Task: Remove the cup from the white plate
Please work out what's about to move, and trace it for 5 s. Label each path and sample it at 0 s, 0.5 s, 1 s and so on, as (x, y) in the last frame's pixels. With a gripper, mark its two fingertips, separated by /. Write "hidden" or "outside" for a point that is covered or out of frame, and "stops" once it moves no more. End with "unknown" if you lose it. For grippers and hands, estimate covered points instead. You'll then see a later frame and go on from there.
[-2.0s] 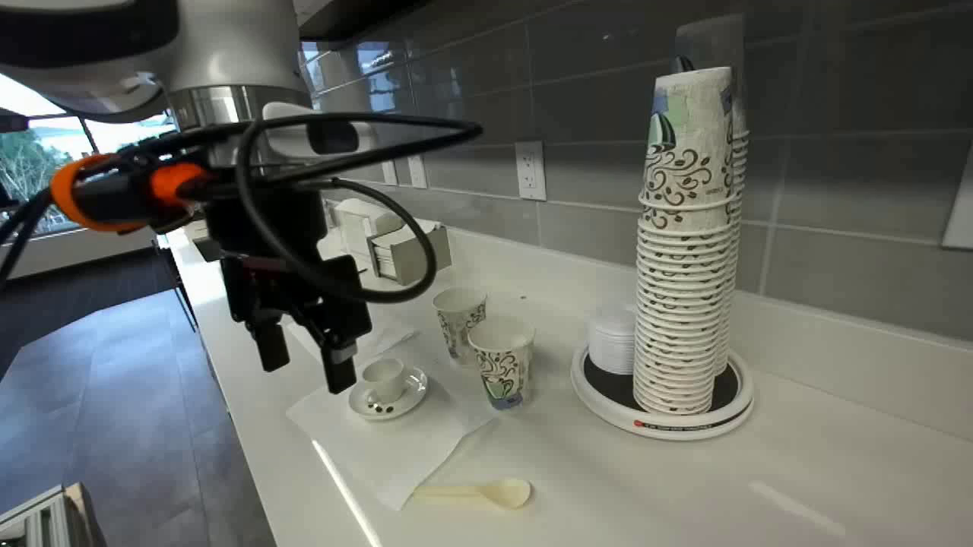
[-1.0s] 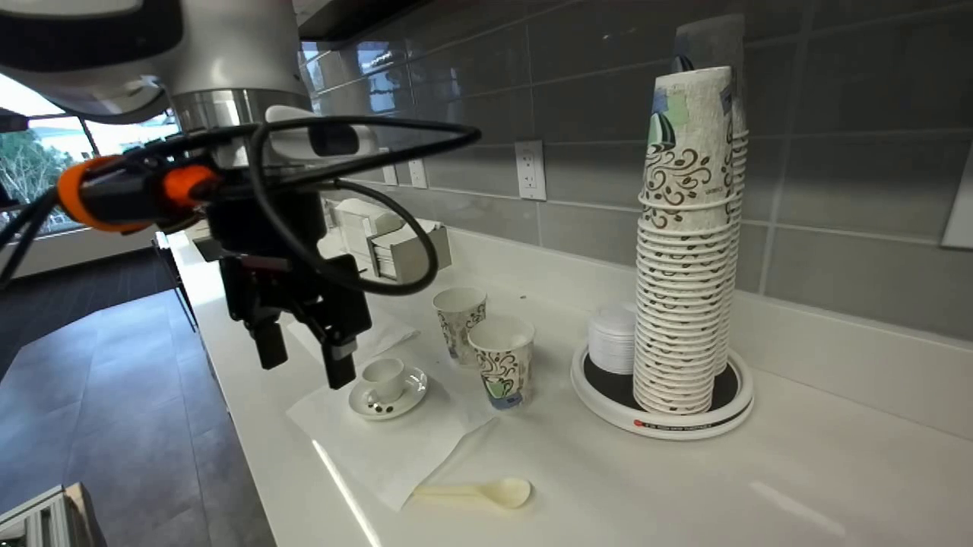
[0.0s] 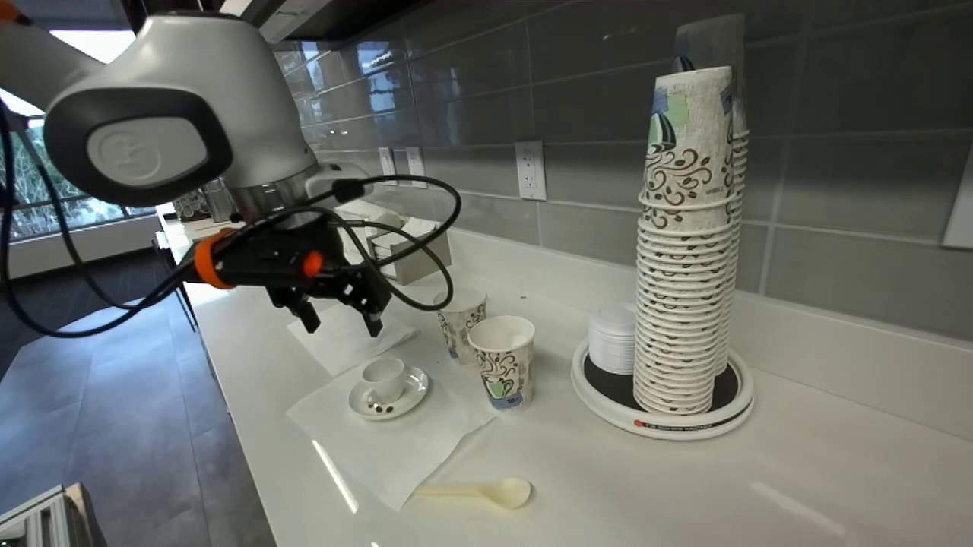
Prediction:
gripper: (375, 332)/(318, 329) (392, 364)/(335, 356) (393, 372)/(336, 363) (392, 374)/(336, 365) (403, 396)/(350, 382) (396, 408)/(344, 394) (391, 398)/(340, 386) (389, 403)/(341, 389) (388, 405)/(351, 394) (382, 406)/(360, 399) (373, 404)/(368, 402)

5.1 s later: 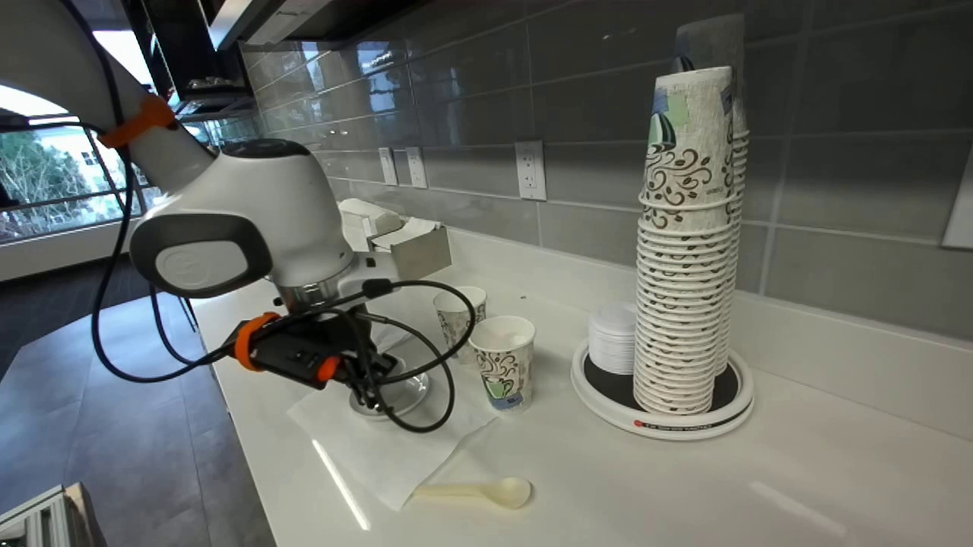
small white cup: (385, 380) (377, 359) (369, 338) (337, 319) (307, 309) (299, 304) (306, 298) (313, 293) (322, 295) (332, 299) (341, 299)
gripper: (373, 403)/(368, 401) (380, 396)/(374, 394) (376, 363)/(370, 362) (333, 332)/(327, 333) (299, 323)/(293, 324) (297, 319)/(290, 321) (299, 317)/(293, 318) (308, 301)/(302, 302) (325, 305)/(320, 306) (334, 308)/(329, 309) (342, 309)/(337, 309)

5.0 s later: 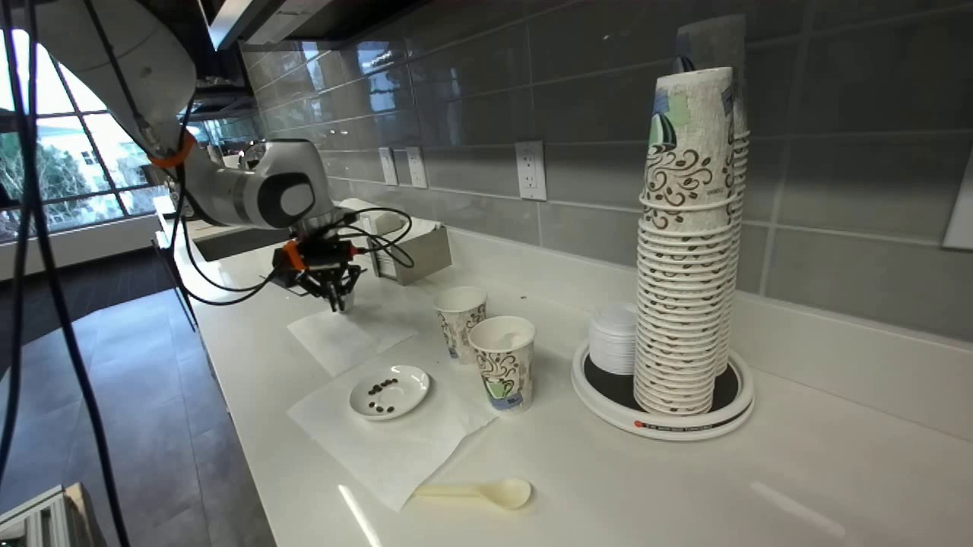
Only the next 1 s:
gripper: (342, 309)/(337, 309) (350, 308)/(338, 310) (362, 300)/(328, 306)

